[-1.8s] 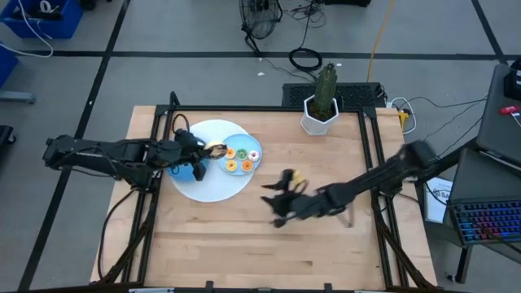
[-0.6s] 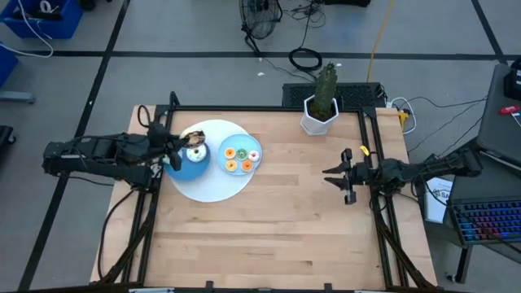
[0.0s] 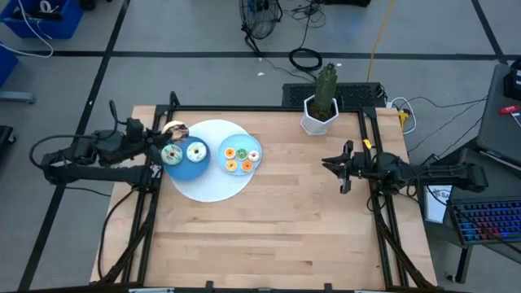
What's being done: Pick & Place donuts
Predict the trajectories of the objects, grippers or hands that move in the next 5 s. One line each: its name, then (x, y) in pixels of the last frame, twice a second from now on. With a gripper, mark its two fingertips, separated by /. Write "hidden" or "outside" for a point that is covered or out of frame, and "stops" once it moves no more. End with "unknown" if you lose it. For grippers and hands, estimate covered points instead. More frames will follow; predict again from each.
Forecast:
chocolate-frosted donut: (175, 132) (181, 144) (183, 155) (182, 159) (180, 161) stops
robot's left gripper: (174, 132)/(174, 132) (180, 145)/(180, 145) (181, 155)/(182, 155) (179, 160)/(180, 160) (179, 158)/(181, 159) (176, 156)/(186, 160) (184, 143)/(197, 151) (203, 145)/(206, 160) (200, 150)/(202, 165) (203, 156)/(203, 172) (204, 155)/(204, 171)

